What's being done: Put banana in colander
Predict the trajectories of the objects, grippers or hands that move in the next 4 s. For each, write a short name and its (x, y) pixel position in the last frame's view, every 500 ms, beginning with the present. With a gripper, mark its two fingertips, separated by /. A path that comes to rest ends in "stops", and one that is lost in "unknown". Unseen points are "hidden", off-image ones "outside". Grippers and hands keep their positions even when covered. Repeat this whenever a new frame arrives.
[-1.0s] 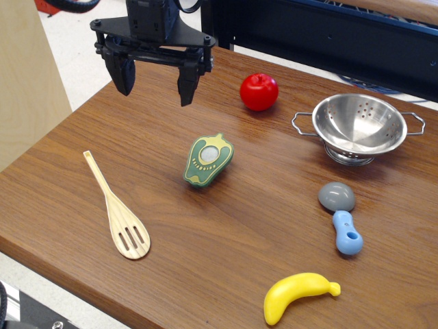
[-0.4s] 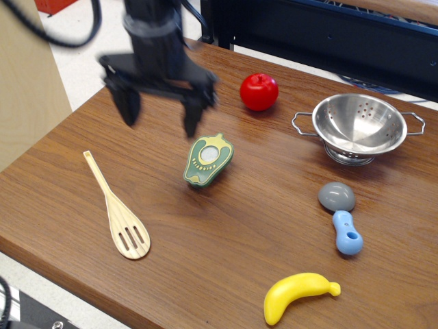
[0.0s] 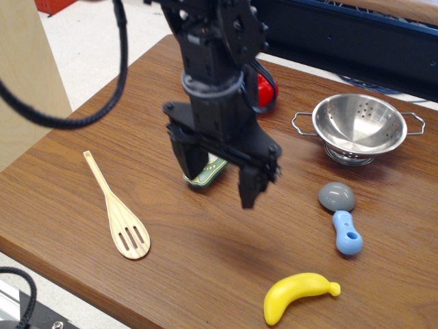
yellow toy banana: (298, 291) (298, 291) (298, 291) (297, 289) (291, 257) (301, 138) (335, 101) (369, 105) (368, 136)
black robot gripper: (192, 178)/(247, 208) (223, 228)/(273, 267) (253, 277)/(299, 327) (255, 281)/(296, 321) (264, 260)/(292, 282) (277, 153)/(311, 160) (315, 117)/(349, 119) (345, 117)/(382, 118) (322, 127)/(380, 132)

